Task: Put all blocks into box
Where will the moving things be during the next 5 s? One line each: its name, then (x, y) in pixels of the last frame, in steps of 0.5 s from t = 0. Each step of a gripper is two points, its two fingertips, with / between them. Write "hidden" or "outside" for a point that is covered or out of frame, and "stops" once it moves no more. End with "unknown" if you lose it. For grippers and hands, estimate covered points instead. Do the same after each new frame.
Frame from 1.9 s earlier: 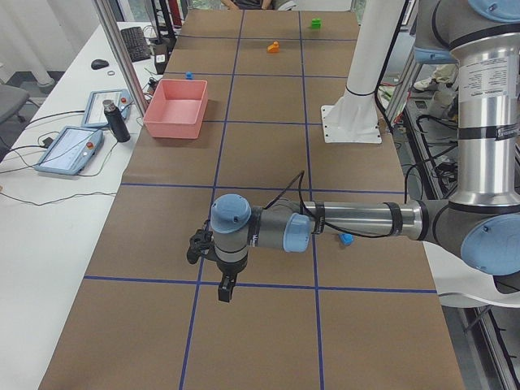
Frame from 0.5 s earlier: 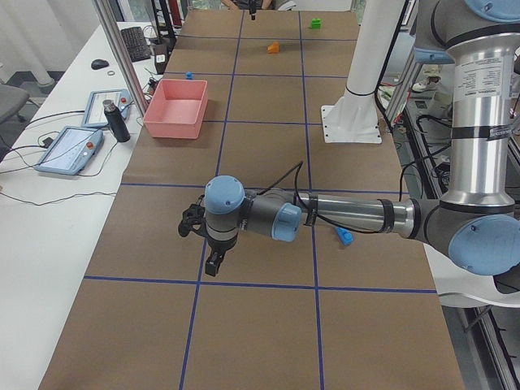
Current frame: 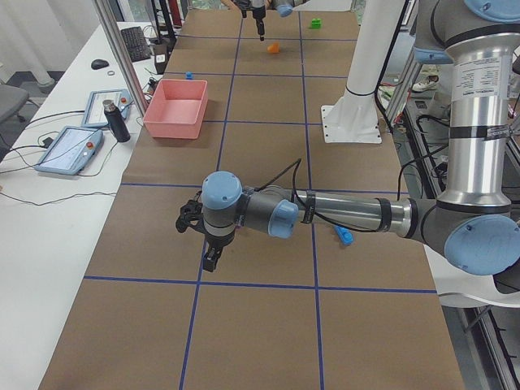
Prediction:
orange block: (273, 48) (273, 49) (273, 49) (272, 46) (267, 34) (254, 30) (238, 31) (223, 34) (213, 39) (205, 44) (203, 48)
robot's left gripper: (212, 267)/(225, 241) (211, 265)/(223, 239) (210, 264)/(223, 238) (210, 262)/(223, 236) (212, 250)/(224, 225) (214, 231)/(229, 211) (214, 216)/(234, 202) (220, 210)/(241, 200) (226, 210)/(246, 202) (223, 213)/(243, 204) (223, 219)/(243, 210)
robot's right gripper: (263, 42)/(261, 36) (274, 48)/(272, 42) (276, 50)/(274, 44) (276, 49)/(275, 47) (272, 35)/(271, 32) (260, 30)/(259, 28) (243, 30)/(242, 28) (226, 36)/(226, 35) (215, 43)/(216, 42) (208, 45)/(209, 44) (207, 51)/(208, 49)

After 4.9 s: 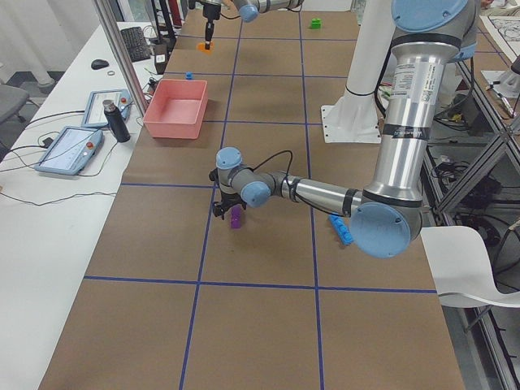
orange block: (204, 47) (201, 50) (197, 53) (192, 60) (182, 75) (181, 98) (188, 113) stops
purple block: (236, 217) (238, 215) (240, 213) (242, 209) (242, 201) (239, 190) (226, 158) (208, 119) (182, 98) (177, 95) (176, 96)
robot's left gripper: (223, 218)/(243, 209) (223, 224)/(241, 216) (230, 223)/(238, 219) (238, 209)/(245, 205) (239, 203)/(246, 199) (235, 197)/(242, 192) (222, 165)/(228, 160) (205, 121)/(210, 115) (179, 101)/(183, 95) (173, 100)/(176, 95) (173, 103)/(176, 98)
robot's right gripper: (207, 50)/(208, 48) (204, 54)/(204, 52) (202, 56)/(203, 54) (193, 61)/(194, 59) (179, 78)/(180, 75) (179, 92)/(180, 88) (180, 79)/(183, 71) (190, 58)/(189, 48) (196, 55)/(193, 45) (189, 61)/(190, 52) (187, 75)/(189, 65)

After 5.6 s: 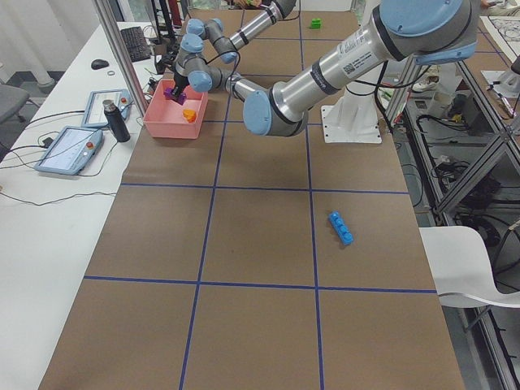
purple block: (175, 96) (177, 105) (180, 115) (182, 122) stops
small blue block: hidden hidden hidden hidden hidden (177, 94) (181, 99) (185, 104) stops
robot's left gripper: (175, 101)/(179, 97) (177, 101)/(180, 97) (176, 101)/(183, 90) (176, 99)/(183, 85) (175, 114)/(184, 100) (194, 146)/(203, 129) (228, 169)/(237, 151) (268, 191)/(278, 174) (304, 201)/(315, 185) (323, 212)/(335, 196) (333, 221)/(345, 206)
robot's right gripper: (189, 83)/(191, 73) (189, 82)/(190, 77) (183, 75)/(184, 72) (171, 60)/(173, 57) (168, 70)/(169, 67) (171, 83)/(171, 80) (173, 87)/(174, 79) (181, 83)/(183, 75) (196, 63)/(199, 56) (213, 42)/(216, 37) (228, 33)/(231, 29)

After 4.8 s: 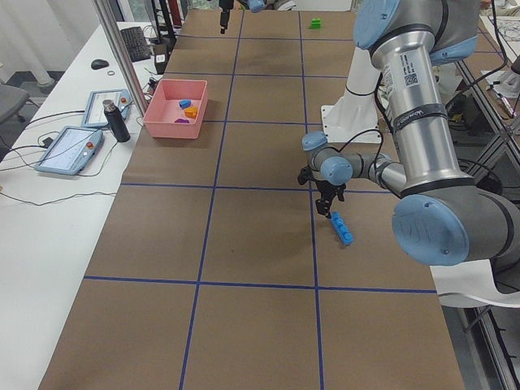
long blue block: (341, 228) (341, 228) (341, 228) (341, 224) (338, 209) (336, 194) (312, 173) (272, 147) (234, 123) (217, 108) (206, 97)
robot's left gripper: (328, 217)/(341, 202) (335, 225)/(348, 209) (335, 232)/(348, 217) (336, 232)/(347, 219) (340, 225)/(344, 219) (338, 203)/(343, 198) (314, 177)/(318, 171) (268, 153)/(271, 145) (232, 126)/(234, 119) (212, 111)/(214, 103) (206, 103)/(208, 95)
robot's right gripper: (222, 35)/(225, 31) (233, 31)/(235, 27) (242, 27)/(244, 23) (245, 26)/(247, 21) (248, 24)/(249, 19) (253, 22)/(253, 17) (266, 21)/(265, 15) (287, 23)/(285, 16) (305, 21)/(302, 14) (314, 22)/(309, 15) (317, 24)/(313, 18)

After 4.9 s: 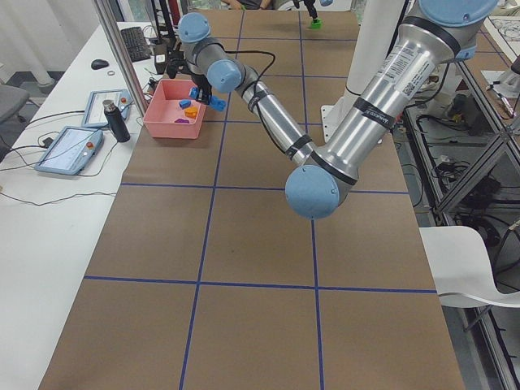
long blue block: (207, 99) (201, 91) (195, 82) (190, 80) (187, 93) (184, 107) (182, 116) stops
green block: (315, 24) (315, 24) (314, 24) (314, 24) hidden hidden hidden (241, 2) (224, 21) (209, 47) (204, 72)
robot's left gripper: (207, 104)/(209, 96) (202, 100)/(205, 92) (189, 88)/(191, 80) (190, 81)/(191, 75) (175, 83)/(176, 76) (169, 90)/(170, 84) (178, 95)/(179, 82) (181, 92)/(180, 76) (175, 102)/(175, 87) (176, 137)/(181, 123) (187, 176)/(196, 162)
robot's right gripper: (316, 24)/(312, 18) (317, 26)/(313, 21) (317, 26)/(315, 24) (314, 24)/(313, 22) (309, 15)/(307, 12) outside outside outside (225, 23)/(224, 19) (200, 47)/(200, 43) (186, 67)/(186, 64)

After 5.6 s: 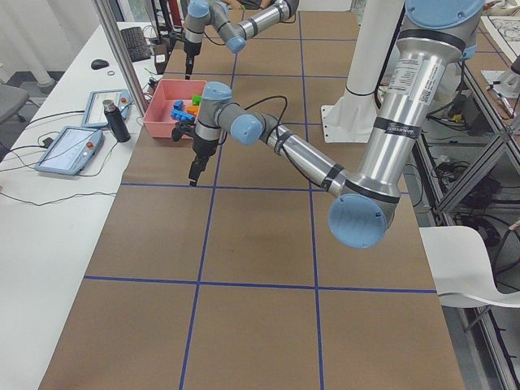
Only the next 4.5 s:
robot's left gripper: (193, 185)/(201, 171) (192, 189)/(201, 176) (197, 203)/(205, 189) (201, 224)/(212, 208) (210, 258)/(223, 235) (228, 292)/(237, 262) (237, 298)/(245, 268) (234, 296)/(242, 266) stops
robot's right gripper: (187, 80)/(188, 73) (195, 81)/(195, 70) (197, 49)/(198, 40) (222, 19)/(221, 11) (249, 9)/(247, 1) (260, 10)/(259, 4) (265, 9)/(264, 3) (268, 4)/outside stops

